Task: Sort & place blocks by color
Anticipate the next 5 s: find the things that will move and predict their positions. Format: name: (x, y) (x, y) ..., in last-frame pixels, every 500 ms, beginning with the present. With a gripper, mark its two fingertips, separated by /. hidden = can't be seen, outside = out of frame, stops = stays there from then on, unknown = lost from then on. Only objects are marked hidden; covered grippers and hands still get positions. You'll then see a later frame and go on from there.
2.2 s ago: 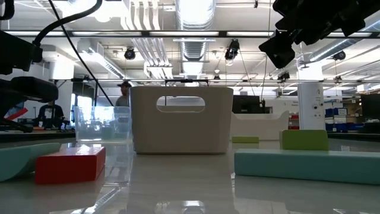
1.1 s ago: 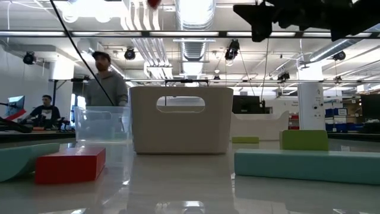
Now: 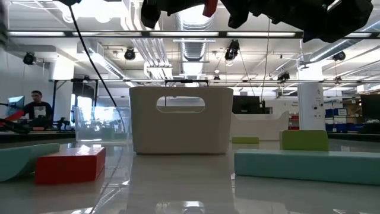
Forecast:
robot's left gripper: outside outside outside (204, 13)/outside (201, 14)/outside (201, 14)/outside (201, 15)/(215, 1) (201, 17)/(214, 4) stops
robot's right gripper: outside outside outside outside/(214, 3) (234, 80)/(235, 78) (238, 117)/(239, 115) (236, 105)/(238, 104) (232, 69)/(234, 71) (237, 61)/(237, 64) (256, 95)/(256, 96) (262, 109)/(263, 110)

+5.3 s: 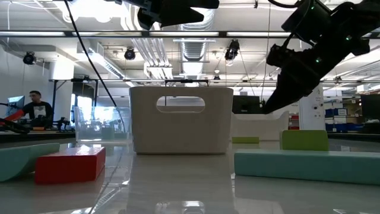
flat green block: (245, 140) (245, 140) (245, 140) (242, 140) (242, 141) (242, 141) (241, 141) (236, 123) (221, 74) (199, 73) (179, 87)
robot's left gripper: (201, 17)/(214, 6) (201, 17)/(214, 6) (201, 17)/(214, 7) (201, 17)/(214, 7) (201, 17)/(214, 7) (201, 17)/(214, 7) (201, 15)/(214, 4) (175, 4)/outside (149, 12)/(152, 7) (146, 13)/(148, 6) (146, 12)/(148, 5)
robot's right gripper: (261, 109)/(262, 109) (257, 110)/(258, 109) (245, 133)/(248, 127) (240, 138)/(244, 135) (241, 129)/(242, 127) (243, 137)/(244, 133) (244, 141)/(244, 139) (243, 125)/(244, 123) (231, 72)/(231, 73) (202, 57)/(203, 60) (186, 90)/(187, 91)

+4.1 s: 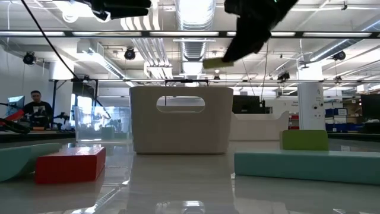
flat green block: (218, 63) (194, 76) (179, 91) (180, 107) hidden hidden hidden hidden hidden hidden hidden
robot's left gripper: (147, 11)/(150, 5) (146, 13)/(148, 6) (146, 12)/(148, 5) (146, 12)/(148, 5) (146, 12)/(148, 5) (147, 16)/(150, 7) (159, 9)/outside (146, 23)/outside (47, 94)/(6, 65) (45, 144)/outside (40, 160)/outside
robot's right gripper: (225, 62)/(225, 63) (199, 65)/(201, 67) (186, 96)/(187, 97) (189, 111)/(189, 111) (189, 110)/(190, 110) (209, 77)/(206, 81) (232, 40)/(227, 46) (248, 37)/(241, 43) (248, 38)/(241, 42) (248, 39)/(242, 44) (249, 41)/(243, 46)

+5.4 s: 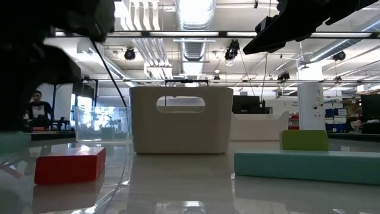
teal cylinder block: (6, 144) (55, 54) (110, 73) (115, 103) (121, 134) stops
robot's left gripper: outside (55, 63)/(43, 57) (106, 75)/(102, 73) (122, 102)/(119, 101) (120, 127)/(117, 128) (121, 130)/(116, 131) (124, 121)/(119, 122) (133, 94)/(130, 97) (168, 37)/(171, 35) (179, 9)/(182, 1) (178, 10)/(182, 1)
robot's right gripper: (251, 45)/(244, 50) (252, 48)/(245, 52) (252, 49)/(245, 53) (251, 51)/(245, 54) (250, 52)/(245, 55) (250, 52)/(245, 56) (251, 52)/(245, 56) (253, 56)/(249, 61) (270, 47)/(263, 57) (303, 18)/(291, 37) (312, 63)/(293, 71)

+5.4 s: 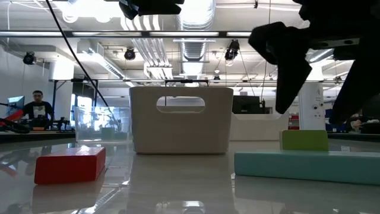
thick green block: (304, 143) (303, 143) (299, 142) (273, 123) (231, 92) (189, 61) hidden hidden hidden hidden hidden
robot's left gripper: (178, 10)/(182, 2) (178, 10)/(182, 2) (178, 11)/(182, 2) (178, 10)/(181, 3) (171, 0)/outside outside outside outside outside outside outside
robot's right gripper: (324, 126)/(280, 115) (326, 158)/(271, 147) (311, 154)/(281, 149) (302, 110)/(278, 111) (244, 47)/(237, 54) (198, 60)/(197, 64) (187, 100)/(189, 101) (187, 111)/(190, 111) (187, 86)/(190, 89) (207, 25)/(210, 39) (245, 6)/(249, 28)

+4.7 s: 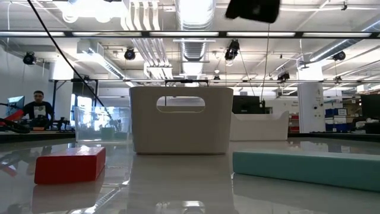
long teal rectangular block: (313, 169) (313, 169) (313, 169) (313, 169) (312, 169) (331, 104) (325, 31) (294, 7) (264, 0) hidden hidden
robot's right gripper: (225, 2)/(228, 22) (287, 57)/(288, 70) (359, 128)/(356, 129) (313, 159)/(318, 152) (298, 192)/(303, 180) (348, 130)/(335, 128) (329, 35)/(319, 42) (289, 23)/(287, 31) outside outside outside

